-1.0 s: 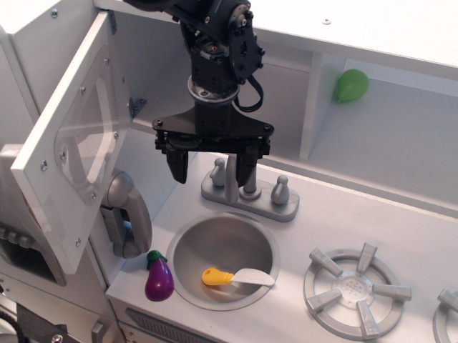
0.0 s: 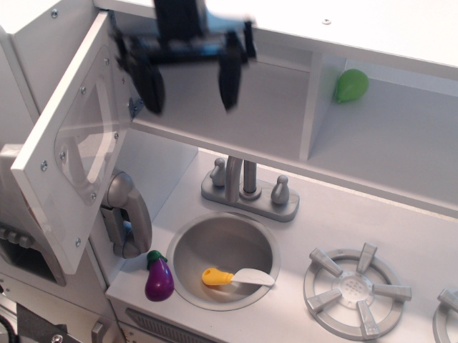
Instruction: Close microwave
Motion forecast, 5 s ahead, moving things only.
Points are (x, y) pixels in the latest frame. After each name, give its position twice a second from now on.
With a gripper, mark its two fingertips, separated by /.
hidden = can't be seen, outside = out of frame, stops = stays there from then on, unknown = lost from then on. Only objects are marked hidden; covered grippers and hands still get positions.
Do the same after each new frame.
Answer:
white microwave door: (80, 139) (80, 139) (80, 139) (83, 139) (96, 141) (148, 134) (159, 129) (159, 129) (159, 129) (181, 116) (200, 104)
black two-finger gripper: (157, 114)/(229, 110) (60, 78)/(130, 73) (16, 89)/(85, 94) (30, 109)/(98, 122) (63, 127)/(133, 133) (122, 113)/(194, 107) (115, 88)/(192, 80) (50, 109)/(115, 111) (77, 131)/(141, 138) (127, 142)/(190, 146) (165, 144)/(227, 145)

